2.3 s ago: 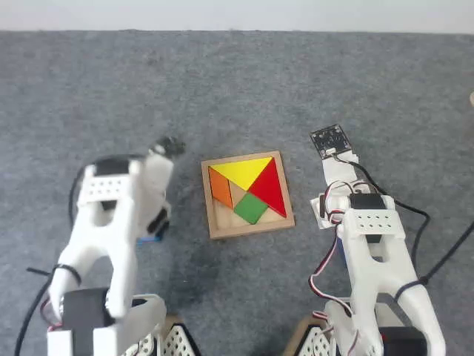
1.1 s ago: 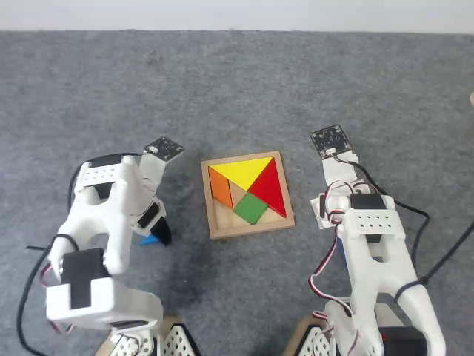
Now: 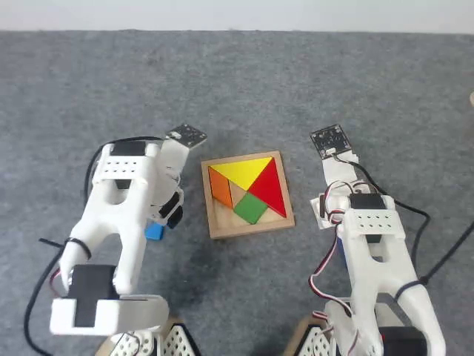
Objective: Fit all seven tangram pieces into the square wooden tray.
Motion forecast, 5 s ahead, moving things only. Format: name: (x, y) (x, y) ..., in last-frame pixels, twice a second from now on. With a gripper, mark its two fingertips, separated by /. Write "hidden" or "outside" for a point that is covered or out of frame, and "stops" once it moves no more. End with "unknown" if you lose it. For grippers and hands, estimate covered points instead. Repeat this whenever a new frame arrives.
small light blue triangle: (153, 229) hidden hidden hidden (161, 209) (160, 213) (158, 220) (159, 225) (159, 225) (159, 227) hidden
left gripper: (149, 216)/(173, 228) (146, 228)/(168, 243) (145, 227)/(168, 240) (145, 218)/(169, 226) (145, 209)/(170, 211) (145, 207)/(170, 208) (146, 209)/(167, 213) (146, 209)/(170, 211) (150, 224)/(178, 230) (152, 225)/(170, 229) (196, 215)/(209, 223)
right gripper: (333, 216)/(353, 211) (333, 216)/(353, 211) (333, 216)/(353, 211) (333, 216)/(353, 211) (333, 216)/(353, 211) (333, 216)/(353, 211) (333, 216)/(353, 211) (333, 216)/(353, 211) (333, 216)/(353, 211) (333, 216)/(353, 211) (358, 220)/(377, 219)

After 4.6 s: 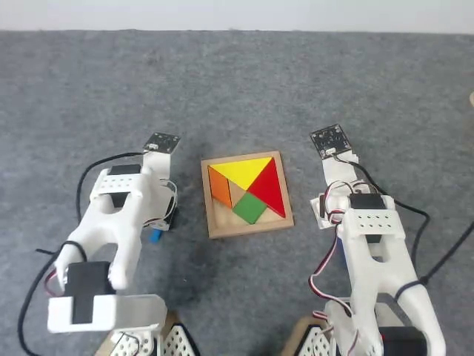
small light blue triangle: (159, 227) hidden hidden hidden hidden (263, 210) (264, 211) (267, 217) stops
left gripper: (152, 225)/(168, 228) (203, 214)/(215, 223) (254, 202)/(262, 217) (260, 204)/(268, 220) (261, 197)/(269, 212) (258, 189)/(267, 202) (258, 195)/(265, 203) (250, 187)/(258, 195) (179, 150)/(198, 152) (164, 155)/(183, 156) (153, 163)/(171, 164)
right gripper: (333, 216)/(353, 211) (362, 221)/(381, 221) (391, 226)/(410, 230) (391, 227)/(410, 231) (389, 227)/(409, 231) (387, 226)/(407, 230) (387, 226)/(407, 230) (384, 229)/(404, 231) (355, 249)/(379, 241) (352, 257)/(376, 244) (351, 264)/(374, 246)

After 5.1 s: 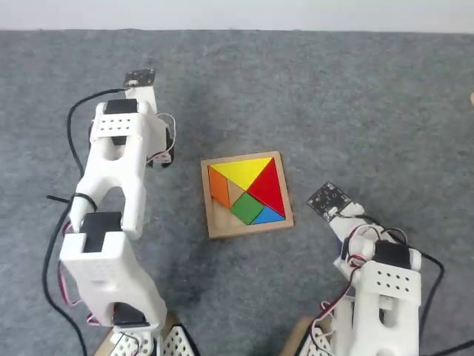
dark purple triangle: (353, 255) hidden (341, 208) hidden hidden hidden hidden hidden hidden hidden hidden
left gripper: (150, 165)/(168, 166) (150, 165)/(168, 166) (150, 165)/(168, 166) (145, 163)/(163, 163) (137, 160)/(154, 159) stops
right gripper: (351, 266)/(374, 247) (349, 266)/(366, 251) (346, 238)/(362, 225) (340, 219)/(357, 208) (333, 214)/(352, 205) (328, 216)/(350, 207) (327, 219)/(349, 211) (327, 224)/(348, 215) (328, 229)/(348, 217) (334, 225)/(352, 212) (336, 220)/(353, 208)

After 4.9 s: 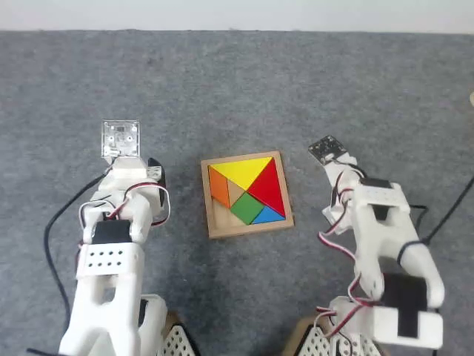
left gripper: (136, 161)/(153, 159) (136, 160)/(152, 159) (136, 160)/(152, 158) (136, 159)/(152, 157) (136, 159)/(152, 157) (136, 159)/(152, 157) (136, 159)/(152, 157) (90, 163)/(106, 156) (43, 166)/(58, 155) (39, 165)/(54, 154) (39, 165)/(54, 154)
right gripper: (338, 222)/(355, 210) (330, 212)/(348, 200) (321, 202)/(342, 191) (314, 194)/(335, 183) (310, 190)/(330, 183) (307, 185)/(327, 180) (306, 174)/(326, 168) (272, 198)/(283, 185) (238, 226)/(239, 207) (233, 232)/(234, 214) (218, 227)/(229, 211)

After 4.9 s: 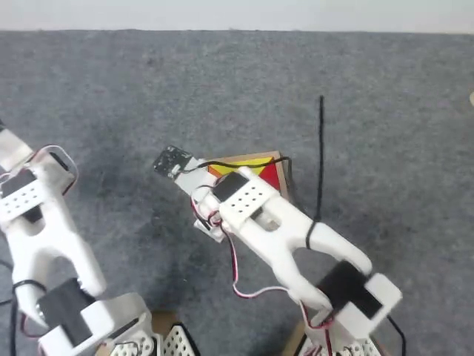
left gripper: (39, 165)/(54, 154) (39, 165)/(54, 154) (41, 163)/(56, 153) (43, 162)/(58, 152) (44, 161)/(59, 151) (44, 161)/(59, 151) (45, 161)/(60, 151) (45, 160)/(60, 151) (45, 160)/(60, 151) (79, 163)/(94, 155) (96, 184)/(111, 178)
right gripper: (218, 228)/(230, 211) (214, 226)/(227, 210) (220, 220)/(233, 204) (227, 214)/(240, 199) (227, 215)/(240, 202) (219, 229)/(230, 216) (218, 225)/(228, 212) (216, 218)/(227, 206) (221, 220)/(231, 208) (292, 205)/(306, 197) (307, 212)/(321, 207)

